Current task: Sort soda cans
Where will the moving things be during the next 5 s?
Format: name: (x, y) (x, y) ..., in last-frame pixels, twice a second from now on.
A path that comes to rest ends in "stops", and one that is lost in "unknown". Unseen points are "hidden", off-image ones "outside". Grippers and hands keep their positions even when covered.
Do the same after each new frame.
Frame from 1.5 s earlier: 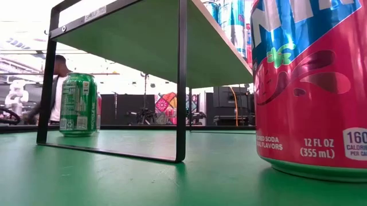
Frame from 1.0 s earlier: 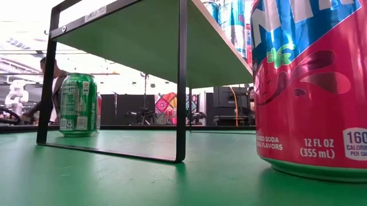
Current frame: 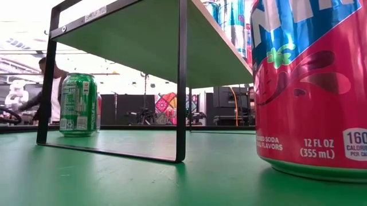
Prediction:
green soda can: hidden hidden hidden hidden hidden hidden (219, 1) (213, 8) (209, 11) stops

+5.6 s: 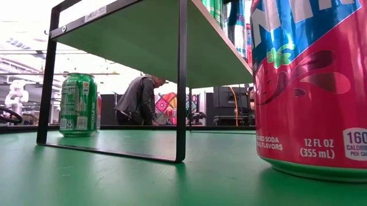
green soda can: (209, 14) (209, 14) (210, 14) (214, 14) (218, 14) (221, 14) (220, 14) (219, 14) (214, 14) stops

